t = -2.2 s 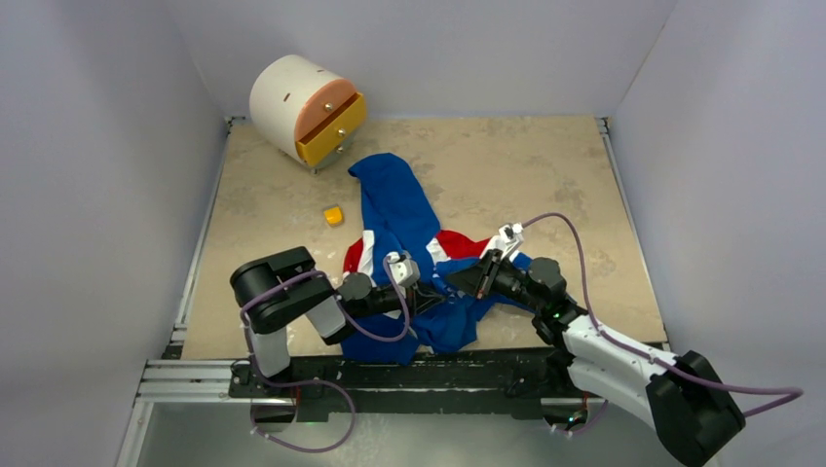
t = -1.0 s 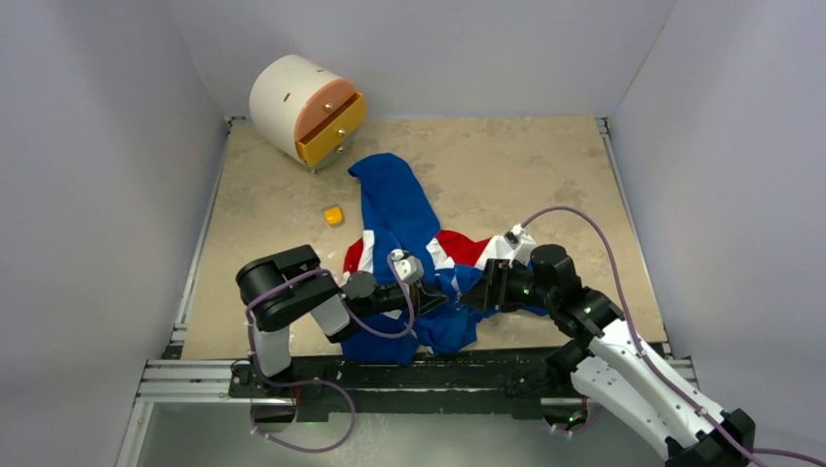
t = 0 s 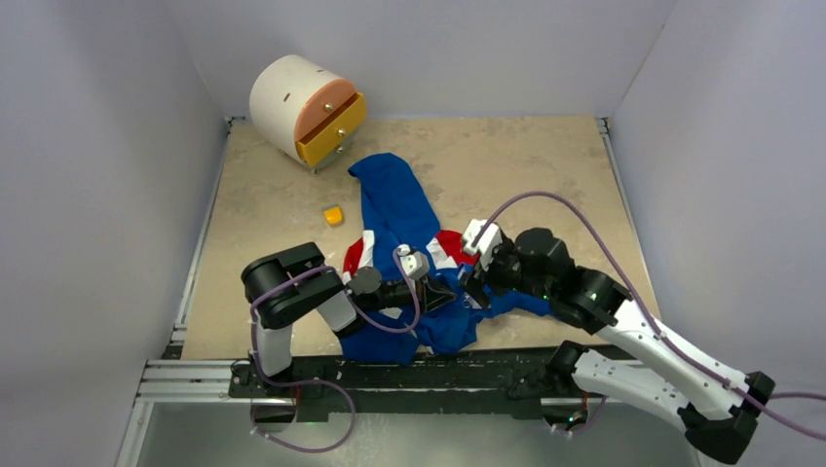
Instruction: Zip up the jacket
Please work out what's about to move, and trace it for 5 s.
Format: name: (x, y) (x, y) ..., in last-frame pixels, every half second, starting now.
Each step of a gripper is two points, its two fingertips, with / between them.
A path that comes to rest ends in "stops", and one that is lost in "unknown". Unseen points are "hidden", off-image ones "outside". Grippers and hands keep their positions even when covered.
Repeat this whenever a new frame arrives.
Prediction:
robot's right gripper: (459, 283)/(476, 251) (473, 319)/(475, 294) (464, 327)/(461, 312) (462, 325)/(459, 313) (463, 322)/(461, 310) (465, 319)/(463, 307) (462, 314)/(460, 304) (460, 305)/(460, 305) (462, 302)/(462, 302) (460, 295)/(460, 295) (465, 306)/(465, 299)

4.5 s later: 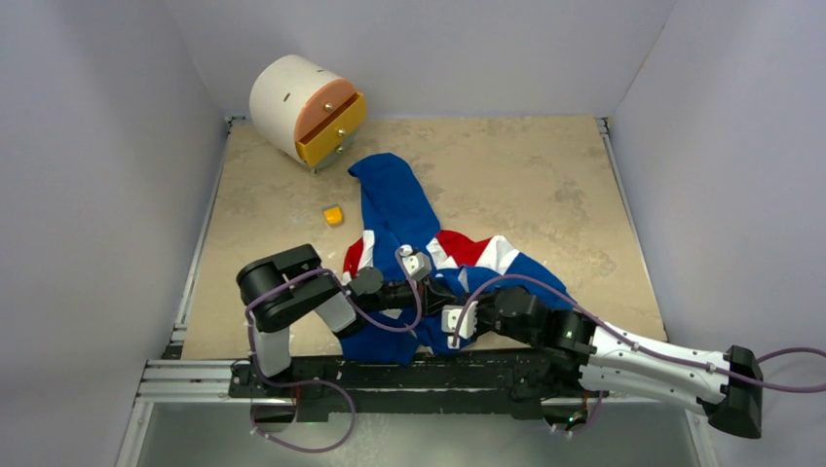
robot's right gripper: (460, 295)/(460, 295) (466, 307)/(466, 300) (470, 319)/(469, 311) (468, 318)/(467, 310) (468, 311)/(466, 304) (465, 303)/(465, 303) (468, 299)/(468, 299) (468, 297)/(468, 297) (462, 295)/(463, 295) (461, 297)/(461, 293) (463, 285)/(464, 284)

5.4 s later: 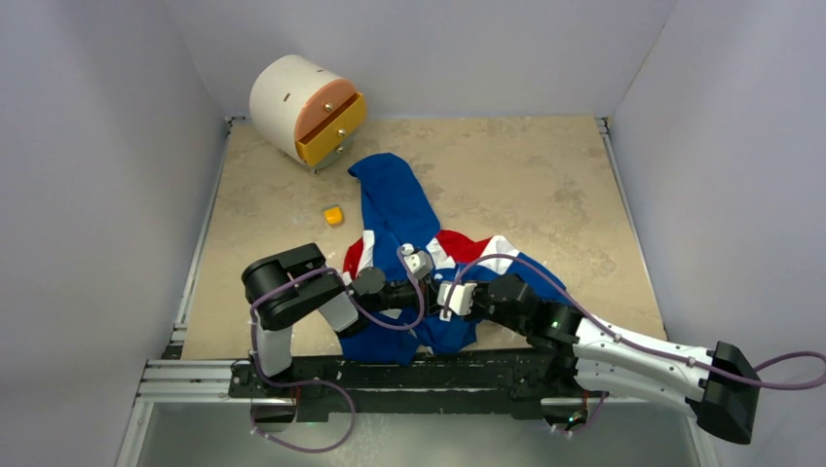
robot's left gripper: (461, 299)/(462, 300) (462, 298)/(462, 300) (465, 292)/(465, 293) (467, 288)/(468, 289) (467, 325)/(468, 326) (460, 320)/(460, 321) (447, 282)/(460, 308) (421, 255)/(449, 274) (429, 258)/(457, 280) (439, 259)/(472, 278) (440, 258)/(474, 273)
robot's right gripper: (464, 283)/(464, 283) (461, 273)/(461, 273) (457, 261)/(457, 261) (459, 249)/(459, 249) (469, 227)/(469, 227) (471, 236)/(471, 236) (470, 253)/(470, 253) stops

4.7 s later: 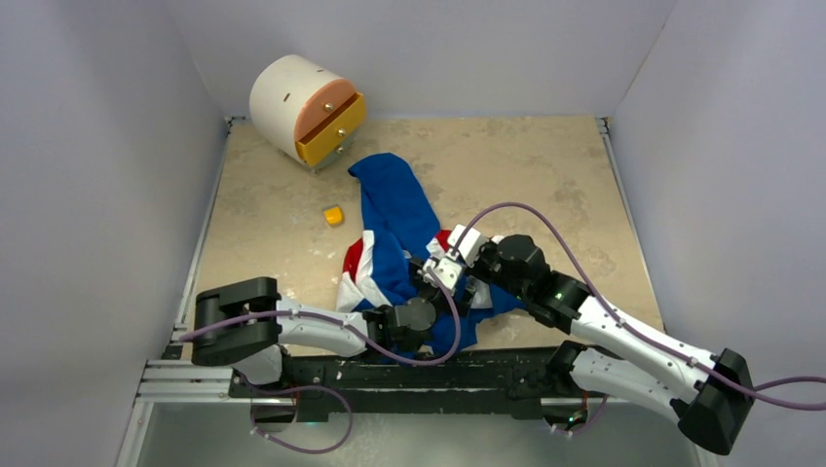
blue, red and white jacket: (423, 273) (423, 273) (423, 273) (423, 273) (423, 273) (423, 273) (423, 273) (423, 273) (423, 272) (431, 210) (440, 130)
robot's left gripper: (440, 259)/(474, 278) (437, 262)/(471, 277) (443, 269)/(474, 286) (442, 263)/(470, 275) (449, 266)/(461, 271) (452, 268)/(454, 269) (454, 270)/(456, 271) (448, 273)/(449, 273) (415, 264)/(416, 265) (393, 128)/(394, 128) (415, 8)/(416, 9)
robot's right gripper: (465, 250)/(465, 250) (465, 253)/(465, 253) (464, 253)/(464, 253) (463, 253)/(463, 253) (463, 253)/(463, 253) (463, 255)/(463, 255) (461, 255)/(461, 255) (464, 249)/(464, 249) (453, 250)/(453, 250) (442, 111)/(442, 111) outside

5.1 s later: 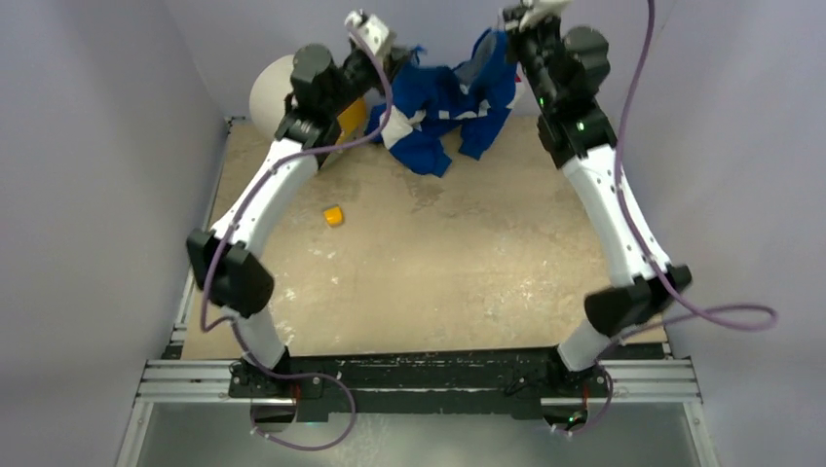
blue, red and white jacket: (443, 108) (444, 174) (445, 181) stops
robot's left gripper: (412, 50)/(413, 51) (409, 281)/(410, 282) (407, 271)/(422, 289) (399, 264)/(425, 276) (393, 281)/(422, 283) (398, 286)/(427, 285) (412, 283)/(431, 282) (419, 286)/(422, 286) (417, 290)/(431, 289) (421, 295)/(439, 296) (423, 294)/(436, 294)
robot's right gripper: (504, 9)/(504, 9) (450, 271)/(450, 271) (443, 271)/(453, 265) (451, 275)/(466, 271) (448, 282)/(475, 282) (445, 279)/(470, 282) (445, 273)/(452, 274) (452, 278)/(471, 280) (462, 292)/(486, 294) stops

